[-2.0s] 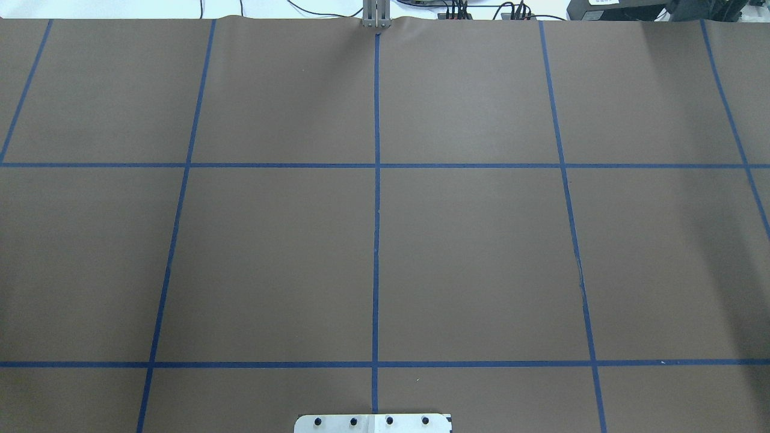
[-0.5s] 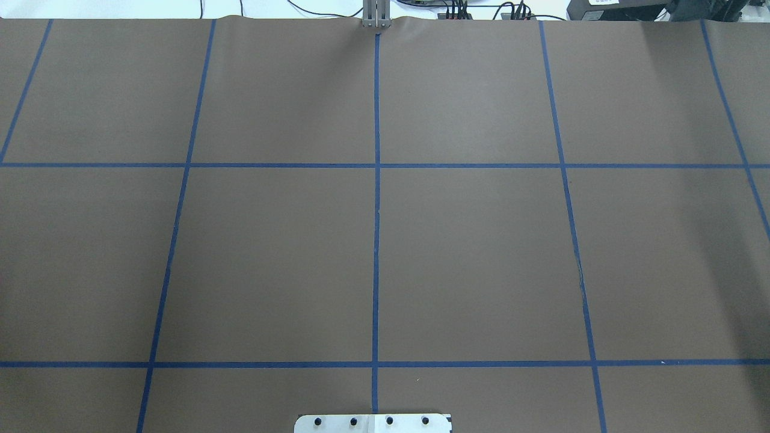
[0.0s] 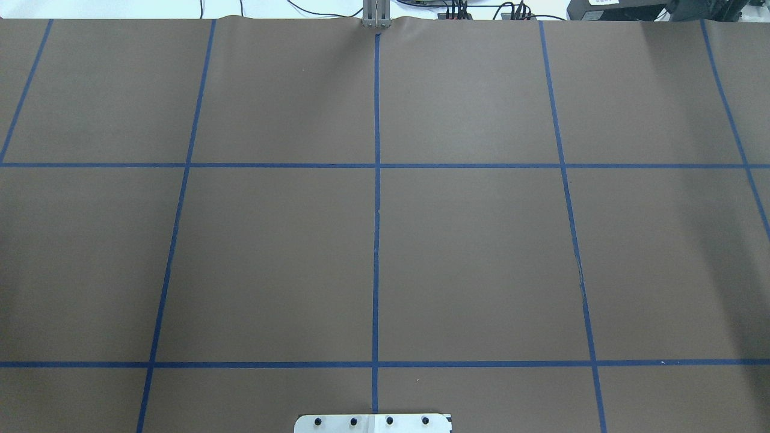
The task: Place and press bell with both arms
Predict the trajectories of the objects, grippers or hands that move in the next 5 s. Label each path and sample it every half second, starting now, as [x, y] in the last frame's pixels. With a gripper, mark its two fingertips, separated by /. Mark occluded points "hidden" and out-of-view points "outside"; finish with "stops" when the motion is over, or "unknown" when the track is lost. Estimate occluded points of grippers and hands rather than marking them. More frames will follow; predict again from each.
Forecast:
light blue bell: hidden hidden hidden [55, 201] [168, 205] [280, 209] [364, 213] [377, 220] [381, 224] stops
robot's left gripper: outside outside outside [51, 192]/[84, 195] [215, 195]/[248, 198] [317, 203]/[349, 203] [349, 212]/[381, 211] [360, 219]/[392, 218] [357, 218]/[399, 215] [334, 199]/[379, 194] [199, 217]/[245, 214]
robot's right gripper: outside outside outside outside outside outside outside outside outside outside [655, 173]/[695, 175]

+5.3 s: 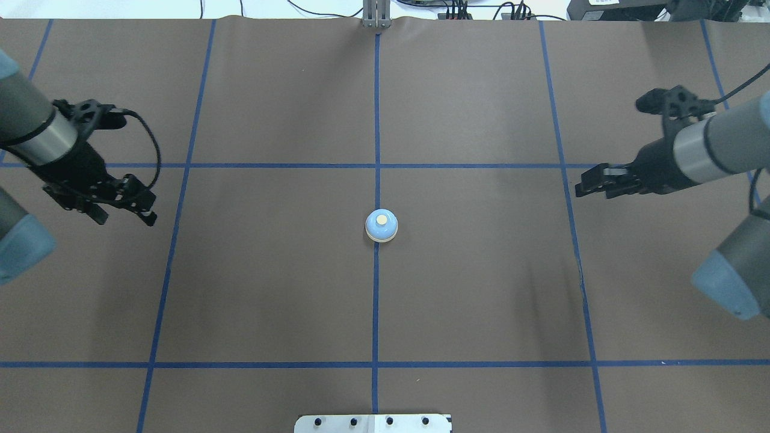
robot's left gripper: [109, 220]/[154, 221] [27, 219]/[71, 224] [12, 220]/[56, 226] [8, 223]/[53, 228] [7, 223]/[52, 229] [6, 224]/[51, 230] [5, 225]/[50, 230] [6, 225]/[51, 230] [6, 224]/[52, 230] outside/[44, 223] outside
robot's right gripper: [572, 191]/[607, 193] [460, 221]/[461, 221] [409, 218]/[409, 218] [395, 219]/[395, 219] [386, 220]/[386, 220] [383, 224]/[383, 224] [381, 223]/[381, 223] [377, 218]/[377, 218] [396, 212]/[396, 212] [505, 195]/[505, 195] [648, 180]/[668, 179]

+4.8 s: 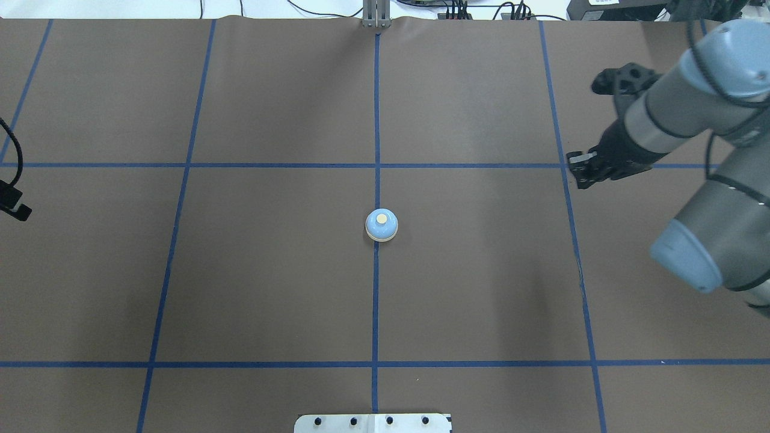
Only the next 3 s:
robot's left gripper: outside/[24, 215] outside outside outside stops
robot's right gripper: [582, 184]/[584, 184] [726, 187]/[760, 182] outside outside stops

